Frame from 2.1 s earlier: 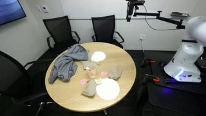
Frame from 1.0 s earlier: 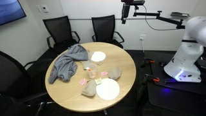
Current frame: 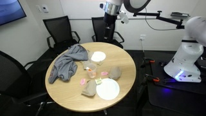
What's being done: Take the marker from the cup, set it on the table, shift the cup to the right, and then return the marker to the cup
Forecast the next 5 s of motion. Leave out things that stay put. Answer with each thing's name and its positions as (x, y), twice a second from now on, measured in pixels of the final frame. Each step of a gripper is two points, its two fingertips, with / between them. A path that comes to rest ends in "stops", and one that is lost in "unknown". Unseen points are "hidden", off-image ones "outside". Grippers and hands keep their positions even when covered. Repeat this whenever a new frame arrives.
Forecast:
gripper: (105, 34)/(105, 40) (101, 42)/(100, 49) (98, 49)/(96, 56) (95, 56)/(94, 62) (93, 61)/(92, 65) (91, 63)/(91, 67) (91, 65)/(90, 69) (90, 66)/(90, 69) (90, 67)/(89, 70) (89, 68)/(88, 70) (88, 68)/(87, 70)

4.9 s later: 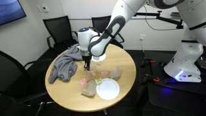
orange and white marker: (91, 72) (88, 68) (89, 59) (93, 48) (106, 44) (108, 48) (110, 52) (113, 56) (111, 58) (109, 61) (108, 63)
gripper: (88, 68)/(88, 70) (86, 65)/(86, 67) (85, 54)/(85, 56) (90, 43)/(89, 44) (102, 40)/(102, 41) (108, 44)/(108, 46) (110, 51)/(110, 53) (109, 54)/(110, 55) (107, 56)/(108, 57) (106, 59)/(106, 61) (105, 61)/(105, 62)

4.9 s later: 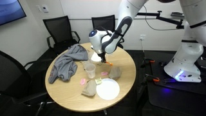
gripper: (105, 61)/(105, 62) (104, 60)/(104, 64) (101, 56)/(101, 63) (97, 51)/(95, 58) (95, 51)/(92, 57) (95, 52)/(92, 58) (96, 55)/(93, 61) (97, 59)/(94, 65) (97, 61)/(94, 67) (94, 64)/(93, 66) (92, 65)/(91, 65)

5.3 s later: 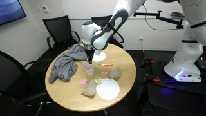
clear plastic cup: (89, 69) (91, 59) (98, 54) (104, 50) (108, 48) (113, 45) (114, 46) (113, 48) (112, 50) (110, 52) (109, 53)
gripper: (91, 63)/(90, 63) (92, 54)/(92, 54) (101, 48)/(100, 48) (108, 45)/(108, 45) (113, 42)/(112, 42) (117, 40)/(116, 40) (119, 42)/(119, 42) (117, 45)/(117, 45) (115, 47)/(115, 48) (114, 47)/(112, 48) (114, 44)/(108, 45)

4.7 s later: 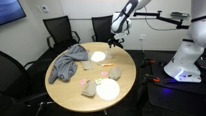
gripper: (114, 46)/(110, 48) (112, 40)/(106, 42) (109, 38)/(105, 41) (106, 40)/(105, 44) (106, 44)/(107, 48) (106, 50)/(107, 55) (107, 55)/(107, 60) (109, 58)/(108, 64) (109, 59)/(108, 65) (108, 58)/(107, 64) (105, 57)/(106, 63)

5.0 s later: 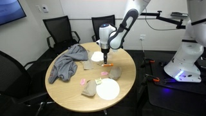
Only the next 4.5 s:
orange and white marker: (107, 65) (107, 65) (107, 65) (107, 65) (107, 65) (106, 64) (104, 59) (103, 54) (104, 52) (103, 49)
gripper: (105, 57)/(106, 63) (106, 58)/(106, 64) (105, 61)/(106, 66) (106, 63)/(106, 67) (105, 65)/(105, 66) (103, 65)/(103, 66) (99, 59)/(99, 60) (100, 54)/(100, 55) (101, 52)/(100, 53) (101, 48)/(100, 50)

